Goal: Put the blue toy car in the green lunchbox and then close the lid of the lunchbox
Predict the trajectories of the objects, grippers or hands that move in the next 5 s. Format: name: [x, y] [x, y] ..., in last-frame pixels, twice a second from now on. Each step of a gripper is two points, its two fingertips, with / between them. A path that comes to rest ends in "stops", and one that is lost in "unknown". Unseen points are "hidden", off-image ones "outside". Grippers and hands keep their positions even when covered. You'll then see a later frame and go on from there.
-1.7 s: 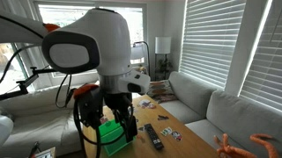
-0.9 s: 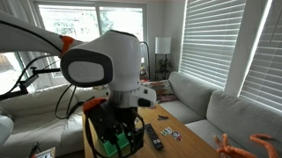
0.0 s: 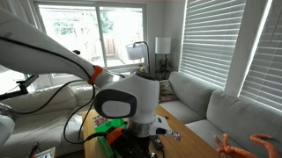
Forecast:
blue toy car: hidden hidden hidden hidden [123, 139] [116, 127] [111, 118] [112, 124] [113, 129] [112, 130] hidden
gripper: outside outside outside outside [130, 134]/[124, 130] [119, 117]/[115, 114] [118, 118]/[114, 115] [119, 124]/[115, 121] [119, 127]/[115, 124] [119, 126]/[116, 123] [119, 123]/[117, 121]

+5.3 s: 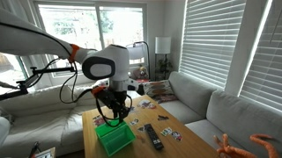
gripper: [121, 122]/[116, 118] [120, 133]/[110, 121] [120, 133]/[109, 121] [116, 139]/[103, 125] [112, 150]/[99, 133] [116, 153]/[104, 135] [116, 156]/[106, 137] [117, 152]/[109, 133] [117, 151]/[110, 132] [116, 150]/[109, 131] [115, 148]/[109, 128]

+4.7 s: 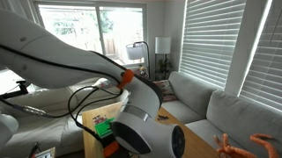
green lunchbox: [115, 135] [114, 134] [114, 132] [114, 132] [113, 131] [113, 129] [113, 126] [112, 122] [110, 119] [109, 118] [108, 117]
gripper: [115, 150]/[108, 130] [116, 147]/[109, 127] [118, 141]/[111, 122] [118, 135]/[110, 117] [117, 130]/[110, 112] [118, 124]/[110, 107] [118, 121]/[110, 104] [116, 117]/[107, 102] [113, 116]/[105, 101] [113, 111]/[103, 98] [111, 108]/[101, 97]

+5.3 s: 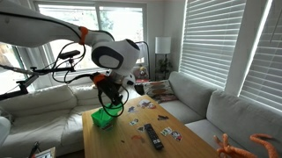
gripper: [110, 107]/[100, 96] [108, 105]/[97, 95] [107, 104]/[95, 95] [106, 103]/[94, 95] [103, 102]/[92, 94] [102, 103]/[90, 95] [101, 105]/[89, 97] [100, 107]/[88, 100] [99, 108]/[88, 101] [100, 106]/[88, 100] [104, 98]/[93, 93]

